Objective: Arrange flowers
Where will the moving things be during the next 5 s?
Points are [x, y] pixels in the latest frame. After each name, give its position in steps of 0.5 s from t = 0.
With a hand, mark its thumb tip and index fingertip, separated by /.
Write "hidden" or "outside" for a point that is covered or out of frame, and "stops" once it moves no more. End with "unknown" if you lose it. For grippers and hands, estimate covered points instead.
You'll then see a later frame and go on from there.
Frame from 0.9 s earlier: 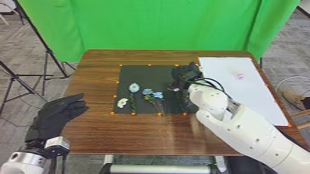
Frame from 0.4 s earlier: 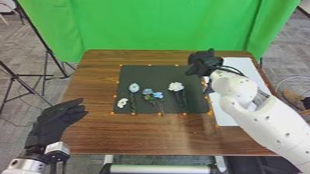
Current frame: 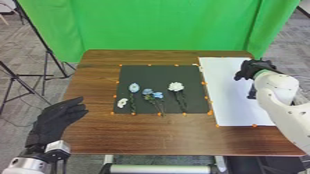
left robot hand: [87, 111]/[82, 99] [90, 109]/[85, 96] [90, 107]/[85, 94] [87, 104]/[82, 91] [86, 105]/[82, 92] [86, 106]/[80, 93] [87, 108]/[82, 96] [87, 108]/[83, 95] [87, 110]/[82, 97] [87, 111]/[82, 99] [84, 114]/[79, 101]
right robot hand: [236, 79]/[242, 71] [237, 80]/[243, 72] [236, 84]/[240, 75] [237, 86]/[241, 77] [238, 86]/[239, 78] [233, 86]/[235, 79] [204, 91]/[205, 83] [191, 100]/[192, 93] [197, 95]/[195, 86] [204, 90]/[198, 78] [227, 104]/[224, 90]

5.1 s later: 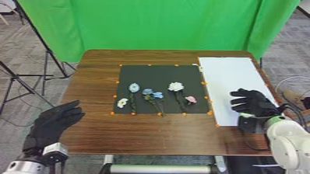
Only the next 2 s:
left robot hand: [83, 114]/[78, 102] [84, 111]/[78, 100] [84, 110]/[77, 98] [81, 109]/[75, 97] [79, 109]/[73, 97]
right robot hand: [233, 108]/[231, 94] [238, 104]/[236, 89] [235, 103]/[233, 88] [232, 101]/[231, 87] [230, 100]/[229, 85]

